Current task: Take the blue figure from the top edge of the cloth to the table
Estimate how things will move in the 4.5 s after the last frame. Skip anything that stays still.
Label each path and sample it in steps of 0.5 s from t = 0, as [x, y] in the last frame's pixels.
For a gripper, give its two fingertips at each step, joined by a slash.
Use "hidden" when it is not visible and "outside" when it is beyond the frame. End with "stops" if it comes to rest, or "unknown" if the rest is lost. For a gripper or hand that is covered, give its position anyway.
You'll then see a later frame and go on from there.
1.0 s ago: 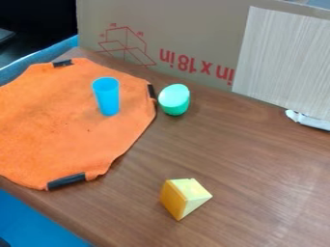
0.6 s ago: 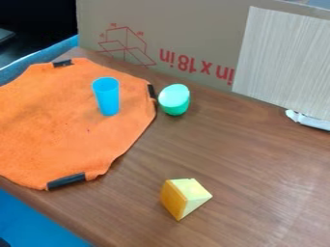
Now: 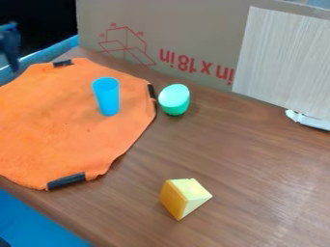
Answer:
blue plastic cup: [107, 96] [107, 96] [107, 96] [107, 96] [105, 95] [101, 94] [120, 98] [168, 102] [198, 110] [209, 125]
black robot gripper: [0, 82]/[16, 71] [24, 93]/[63, 82] [50, 95]/[88, 85] [63, 94]/[98, 84] [72, 94]/[100, 86] [80, 96]/[94, 89] [105, 96]/[112, 93] [151, 100]/[159, 97] [181, 108]/[190, 105] [193, 124]/[202, 121]

